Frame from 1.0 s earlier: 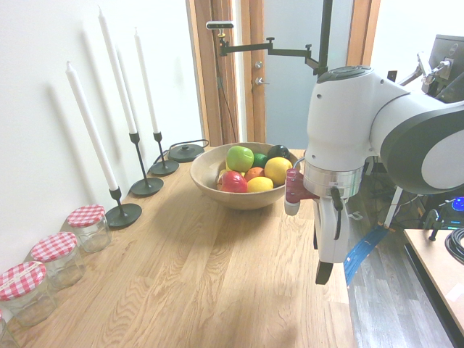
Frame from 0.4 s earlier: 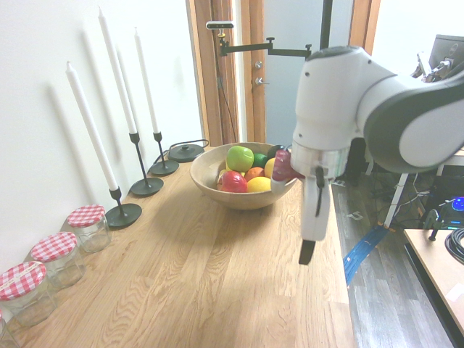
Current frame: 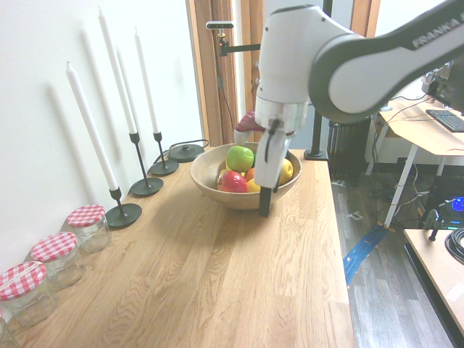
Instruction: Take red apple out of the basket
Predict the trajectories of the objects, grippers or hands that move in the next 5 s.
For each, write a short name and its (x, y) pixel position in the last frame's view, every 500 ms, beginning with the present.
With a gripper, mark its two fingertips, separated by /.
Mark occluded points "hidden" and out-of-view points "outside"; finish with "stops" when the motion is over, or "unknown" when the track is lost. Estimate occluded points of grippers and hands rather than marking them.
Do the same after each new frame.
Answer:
red apple: (233, 184) (233, 184) (233, 185) (232, 185) (231, 186) (230, 183) (217, 170) (197, 174) (223, 214) (231, 227) (238, 239)
gripper: (269, 186)/(261, 207) (259, 159)/(247, 174) (246, 160)/(233, 174) (235, 173)/(223, 188) (235, 180)/(223, 195) (236, 179)/(224, 193) (222, 157)/(211, 167) (197, 167)/(184, 182) (231, 205)/(222, 225) (246, 232)/(238, 252) (244, 236)/(236, 256)

